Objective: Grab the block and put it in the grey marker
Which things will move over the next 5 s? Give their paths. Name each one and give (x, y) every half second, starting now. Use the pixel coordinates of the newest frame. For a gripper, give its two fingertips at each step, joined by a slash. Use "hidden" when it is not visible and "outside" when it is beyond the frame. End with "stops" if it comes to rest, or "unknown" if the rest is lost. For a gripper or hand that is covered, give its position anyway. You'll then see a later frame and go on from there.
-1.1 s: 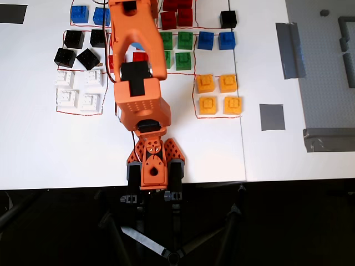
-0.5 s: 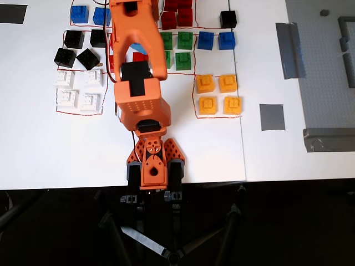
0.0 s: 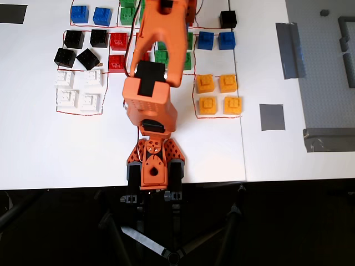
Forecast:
robot gripper: (177, 54)/(165, 53) (192, 52)/(180, 49) (196, 44)/(185, 40) (204, 41)/(192, 37) (210, 43)/(196, 38) (212, 46)/(198, 40) (212, 47)/(198, 41) (211, 47)/(199, 42) (223, 59)/(213, 53) (243, 81)/(237, 73) (263, 104)/(260, 93)

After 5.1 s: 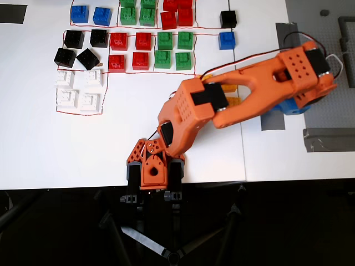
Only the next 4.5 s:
robot gripper: (267, 108)/(265, 97) (270, 113)/(268, 101) (273, 117)/(271, 105) (276, 122)/(273, 109) (270, 121)/(264, 104) (226, 84)/(218, 74) (185, 60)/(171, 55) (160, 57)/(147, 56) (153, 52)/(140, 52) (152, 50)/(139, 51)

